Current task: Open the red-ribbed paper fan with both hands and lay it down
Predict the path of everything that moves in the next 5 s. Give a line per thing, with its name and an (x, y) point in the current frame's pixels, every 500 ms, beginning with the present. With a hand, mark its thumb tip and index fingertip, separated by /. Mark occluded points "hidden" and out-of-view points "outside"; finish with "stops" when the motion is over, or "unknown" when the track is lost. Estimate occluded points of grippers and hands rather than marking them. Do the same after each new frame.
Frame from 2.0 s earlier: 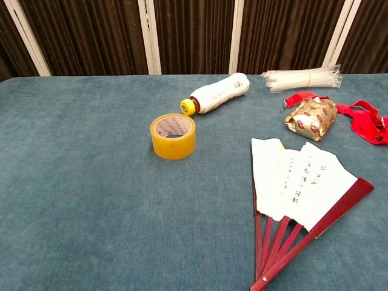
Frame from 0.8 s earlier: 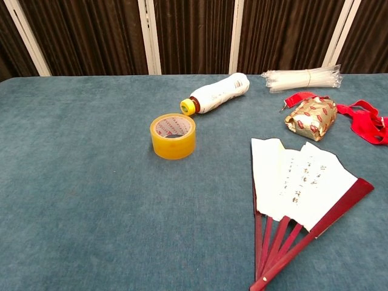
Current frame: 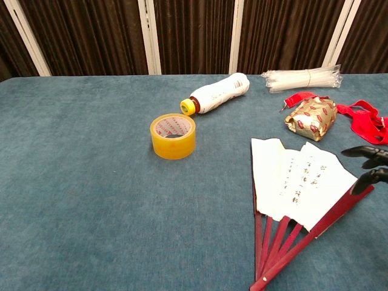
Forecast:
red-ribbed paper fan: (298, 199) (298, 199) (298, 199) (298, 199) (298, 199) (301, 199) (308, 199) (319, 186) (321, 138) (293, 96) (230, 76)
right robot hand: (387, 250)/(352, 193) (371, 261)/(326, 204) (348, 260)/(307, 208) (330, 258)/(296, 215) (314, 252)/(291, 221) (307, 244)/(296, 225) (308, 238)/(308, 227) (322, 204)/(328, 198) (319, 138)/(322, 118) (284, 60)/(297, 50) (210, 20)/(221, 11)

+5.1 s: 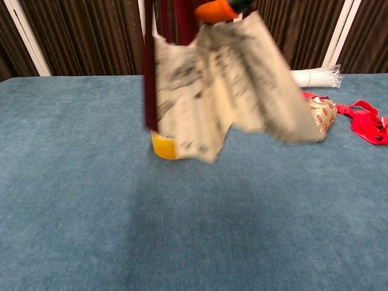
red-ribbed paper fan: (217, 72) (152, 86) (109, 88) (107, 93) (116, 96) (115, 95) (107, 85) (109, 73) (130, 61) (156, 61) (191, 52)
right robot hand: (195, 12)/(206, 3) (110, 33)/(129, 19) (47, 20)/(68, 12) (8, 8)/(29, 2) (1, 1)/(25, 0) (12, 0)/(35, 0) (60, 8)/(80, 5) (132, 22)/(147, 13) (179, 24)/(192, 15) (223, 38)/(235, 25) (266, 22)/(276, 10)
left robot hand: outside outside (22, 49)/(6, 24) (45, 111)/(26, 72) (62, 131)/(39, 92) (61, 120)/(40, 90) (52, 96)/(32, 75) (40, 67)/(20, 50) (33, 46)/(17, 23) (32, 32)/(18, 9) (48, 22)/(35, 1)

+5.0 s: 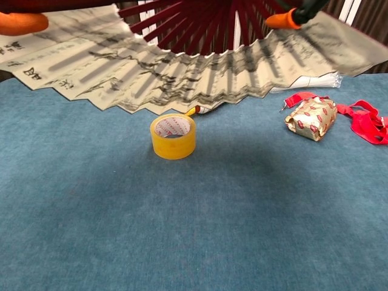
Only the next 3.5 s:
red-ribbed paper fan: (191, 52) (200, 49) (213, 61) (229, 70) (233, 110) (227, 169) stops
right robot hand: (266, 22)/(276, 10) (307, 16)/(319, 4) (328, 34)/(340, 15) (359, 36)/(352, 18) (379, 27)/(356, 16) outside outside outside
left robot hand: (48, 22)/(35, 1) (76, 14)/(61, 0) (141, 25)/(122, 6) outside outside outside outside outside

